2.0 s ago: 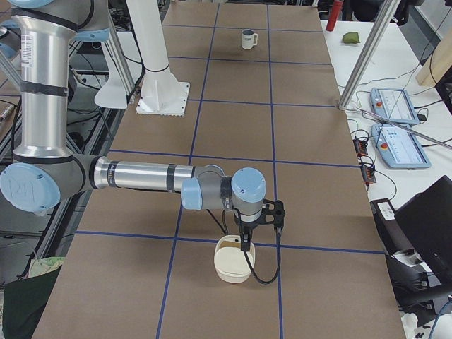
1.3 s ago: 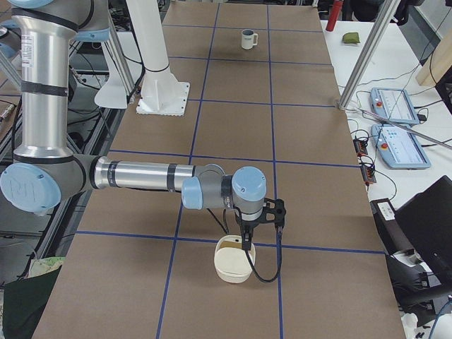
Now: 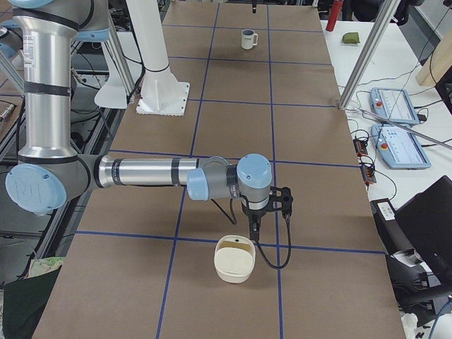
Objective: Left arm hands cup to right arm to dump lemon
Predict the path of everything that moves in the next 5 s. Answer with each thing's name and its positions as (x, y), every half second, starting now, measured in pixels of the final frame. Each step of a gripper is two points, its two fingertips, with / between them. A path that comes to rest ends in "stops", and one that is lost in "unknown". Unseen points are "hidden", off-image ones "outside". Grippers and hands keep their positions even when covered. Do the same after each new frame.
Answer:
white mug: (249, 40) (249, 40) (249, 40) (249, 40) (250, 40) (255, 38) (264, 36) (274, 37) (278, 43) (274, 54) (271, 65)
robot's left gripper: (250, 16)/(250, 21) (246, 27)/(247, 32) (244, 33)/(244, 39) (244, 36)/(244, 41) (245, 39)/(245, 41) (247, 41)/(247, 41) (259, 36)/(259, 36) (268, 33)/(268, 33) (272, 44)/(273, 44) (270, 58)/(271, 58) (263, 66)/(263, 67)
robot's right gripper: (256, 211)/(255, 236) (256, 210)/(255, 235) (256, 210)/(255, 235) (256, 204)/(257, 228) (257, 190)/(259, 214) (262, 171)/(265, 194) (281, 137)/(283, 160) (282, 115)/(288, 133) (273, 91)/(282, 104) (259, 71)/(268, 82) (254, 71)/(263, 80)

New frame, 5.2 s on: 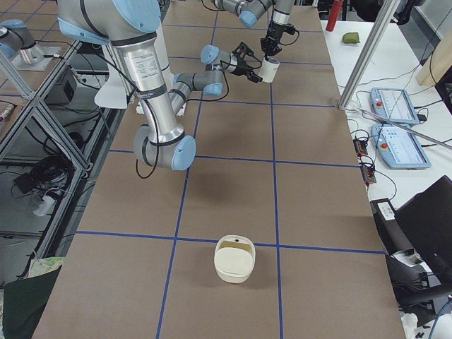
white mug: (269, 70) (266, 71) (263, 71) (261, 72) (258, 73) (256, 73) (255, 73) (254, 72) (264, 76) (272, 91) (262, 129)
robot's left gripper: (262, 68)/(262, 68) (259, 68)/(259, 68) (256, 70)/(256, 70) (253, 71)/(254, 71) (252, 70)/(252, 71) (250, 71)/(250, 71) (250, 71)/(250, 71) (248, 65)/(257, 71) (258, 57)/(268, 62) (270, 53)/(281, 57) (270, 52)/(280, 56)
robot's right gripper: (253, 71)/(262, 80) (252, 71)/(261, 81) (252, 71)/(261, 81) (252, 72)/(261, 81) (252, 72)/(261, 81) (252, 72)/(261, 81) (253, 71)/(261, 80) (253, 70)/(260, 79) (260, 70)/(267, 79) (274, 87)/(280, 97) (265, 120)/(268, 136)

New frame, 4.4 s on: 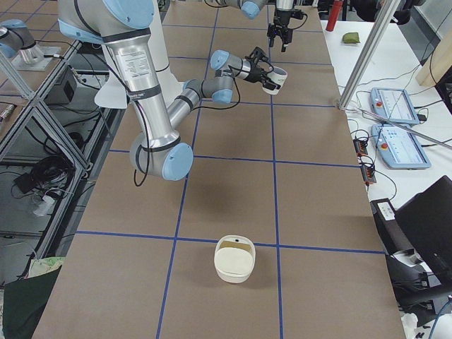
white mug: (275, 81) (265, 118) (255, 155) (248, 181) (246, 192) (243, 204) (242, 211) (242, 212) (243, 213) (240, 215) (237, 217)
robot's left gripper: (268, 53)/(279, 58) (271, 52)/(281, 57) (268, 52)/(278, 56) (267, 51)/(277, 55) (267, 50)/(276, 54) (267, 50)/(277, 53) (268, 49)/(277, 53) (269, 48)/(279, 51) (270, 47)/(279, 50) stops
robot's right gripper: (273, 79)/(280, 88) (268, 108)/(272, 123) (255, 151)/(258, 169) (241, 184)/(244, 206) (232, 196)/(232, 219) (233, 203)/(231, 224) (248, 198)/(242, 215) (251, 202)/(242, 213) (251, 208)/(241, 215) (246, 213)/(236, 215) (244, 219)/(235, 217)

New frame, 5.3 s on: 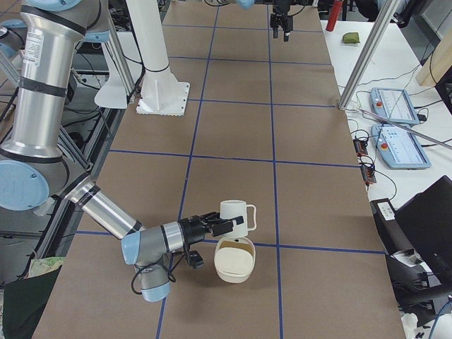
white mug: (235, 218) (235, 216) (233, 215) (233, 213) (233, 212) (232, 212) (231, 213) (228, 217) (230, 215) (244, 202) (258, 188)
robot's left gripper: (272, 45)/(282, 47) (273, 44)/(282, 47) (273, 44)/(283, 47) (273, 44)/(282, 47) (273, 44)/(282, 47) (272, 44)/(281, 47) (271, 45)/(280, 48) (270, 46)/(279, 50) (268, 49)/(277, 52) (267, 50)/(276, 54) (266, 51)/(275, 55)
robot's right gripper: (244, 219)/(234, 214) (243, 218)/(233, 210) (242, 218)/(231, 208) (243, 217)/(232, 206) (243, 215)/(231, 204) (240, 211)/(230, 206) (237, 209)/(230, 212) (231, 207)/(228, 219) (224, 211)/(225, 231) (227, 209)/(230, 233) (245, 191)/(249, 216)

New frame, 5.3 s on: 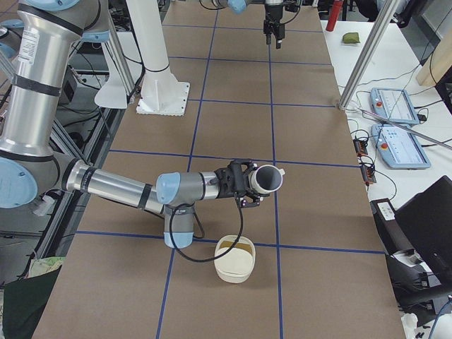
white mug: (267, 179) (292, 161) (307, 142) (297, 119) (287, 95) (280, 86) (275, 81) (271, 77) stops
robot's left gripper: (266, 51)/(274, 54) (265, 51)/(273, 54) (265, 51)/(273, 55) (264, 52)/(272, 56) (265, 52)/(272, 56) (265, 52)/(272, 55) (263, 53)/(270, 54) (265, 57)/(272, 58) (265, 61)/(271, 62) (264, 67)/(270, 67) (265, 73)/(269, 74)
robot's right gripper: (265, 170)/(270, 194) (293, 150)/(301, 170) (308, 143)/(319, 155) (301, 123)/(310, 129) (287, 96)/(294, 100) (275, 83)/(281, 86) (271, 79)/(277, 83) stops

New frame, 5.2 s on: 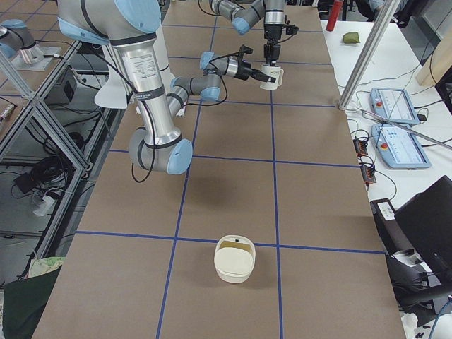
white mug: (271, 77) (271, 77) (271, 77) (272, 76) (276, 73) (279, 70) (290, 60) (305, 48) (309, 39) (297, 35) (287, 32)
robot's left gripper: (265, 74)/(269, 75) (265, 74)/(268, 75) (266, 75)/(268, 75) (266, 75)/(267, 76) (266, 76)/(266, 76) (270, 72)/(271, 72) (283, 58)/(284, 58) (297, 48)/(297, 48) (307, 38)/(308, 38) (299, 35)/(299, 35) (278, 31)/(278, 31)
robot's right gripper: (270, 78)/(276, 81) (270, 78)/(276, 81) (270, 78)/(276, 81) (270, 78)/(276, 81) (269, 77)/(275, 81) (269, 77)/(275, 81) (269, 77)/(276, 82) (272, 76)/(279, 81) (289, 80)/(299, 90) (288, 92)/(296, 107) (286, 100)/(289, 119)

